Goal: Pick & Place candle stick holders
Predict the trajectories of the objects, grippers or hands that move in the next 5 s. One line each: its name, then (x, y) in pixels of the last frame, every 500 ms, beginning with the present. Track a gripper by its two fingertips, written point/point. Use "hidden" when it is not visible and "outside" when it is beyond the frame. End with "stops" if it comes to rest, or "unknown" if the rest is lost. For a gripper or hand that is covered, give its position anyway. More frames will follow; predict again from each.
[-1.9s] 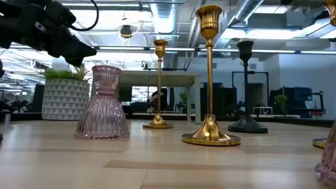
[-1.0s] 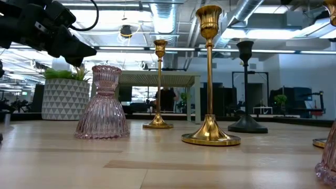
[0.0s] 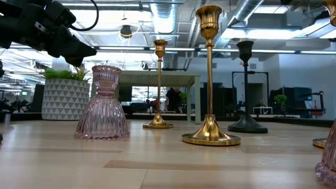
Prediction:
robot's left gripper: (97, 58)/(96, 57) (97, 58)/(96, 57) (97, 58)/(96, 57) (97, 57)/(96, 56) (98, 56)/(97, 55) (98, 55)/(97, 54) (100, 48)/(100, 48) (109, 57)/(109, 56) (114, 45)/(114, 45) (127, 71)/(127, 71) (138, 80)/(138, 80)

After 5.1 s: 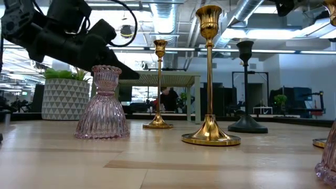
gold metal candlestick holder: (159, 84) (159, 84) (159, 84) (159, 84) (159, 84) (159, 84) (156, 75) (154, 63) (151, 51) (142, 30) (141, 23)
robot's left gripper: (140, 81)/(140, 81) (152, 87)/(152, 87) (159, 94)/(160, 94) (160, 92)/(161, 92) (161, 90)/(162, 90) (161, 90)/(162, 90) (161, 90)/(162, 90) (161, 90)/(161, 89) (155, 63)/(155, 63) (143, 34)/(143, 34) (145, 26)/(145, 25)

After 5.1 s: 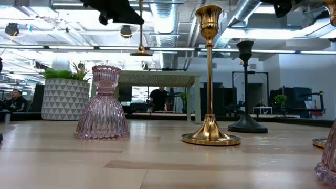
gold metal candlestick holder: (141, 22) (133, 39) (131, 53) (130, 57) stops
robot's left gripper: (142, 25)/(142, 25) (132, 43)/(132, 43) (131, 60)/(132, 60) (129, 60)/(129, 60) (127, 62)/(130, 62) (125, 51)/(129, 51) (126, 49)/(129, 48) (116, 34)/(115, 33) (83, 29)/(77, 26) (26, 45)/(9, 38) (5, 67)/outside
robot's right gripper: outside outside outside (260, 0)/(260, 0) (260, 0)/(260, 0) (259, 1)/(259, 1) (258, 2)/(258, 2) (258, 2)/(258, 2) (258, 2)/(258, 2) (253, 5)/(253, 5) (245, 6)/(245, 6)

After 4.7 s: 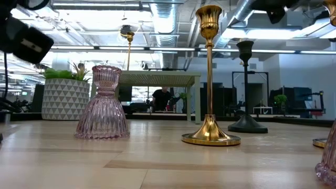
robot's left gripper: (12, 52)/outside (4, 78)/outside (0, 100)/outside outside outside outside outside outside outside outside outside
robot's right gripper: (250, 8)/(250, 8) (245, 5)/(245, 5) (245, 5)/(245, 5) (245, 5)/(245, 5) (245, 4)/(245, 4) (244, 3)/(244, 3) (244, 3)/(244, 3) (244, 3)/(244, 3) (241, 8)/(241, 8) stops

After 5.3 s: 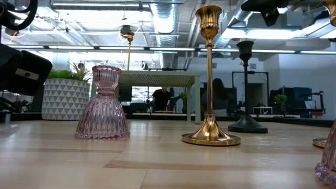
black metal candlestick holder: hidden hidden hidden hidden hidden hidden (91, 24) (113, 29) (134, 33) (143, 29) (143, 29)
robot's left gripper: outside outside outside outside outside (33, 50)/(32, 50) (106, 43)/(106, 43) (130, 42)/(130, 42) (146, 54)/(146, 54) (151, 49)/(151, 49) (151, 48)/(151, 48)
robot's right gripper: (241, 8)/(241, 8) (241, 8)/(241, 8) (241, 9)/(241, 9) (241, 9)/(241, 9) (241, 9)/(241, 9) (239, 12)/(239, 12) (221, 4)/(221, 4) (186, 5)/(186, 5) (163, 12)/(163, 12) (153, 12)/(154, 19) (137, 18)/(140, 26)

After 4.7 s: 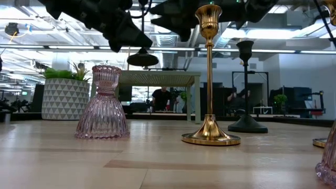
black metal candlestick holder: (143, 29) (143, 29) (143, 30) (146, 25) (148, 21) (150, 23) (151, 36) (152, 49) (153, 55) stops
robot's left gripper: (151, 48)/(151, 48) (151, 48)/(151, 48) (151, 49)/(151, 48) (137, 41)/(137, 40) (130, 34)/(129, 33) (105, 14)/(105, 14) (89, 2)/(89, 2) outside stops
robot's right gripper: (149, 13)/(150, 22) (136, 15)/(138, 22) (138, 20)/(138, 20) (141, 24)/(141, 24) (149, 23)/(149, 23) (156, 9)/(156, 9) (149, 32)/(149, 32) (149, 49)/(149, 49) (152, 52)/(152, 52) stops

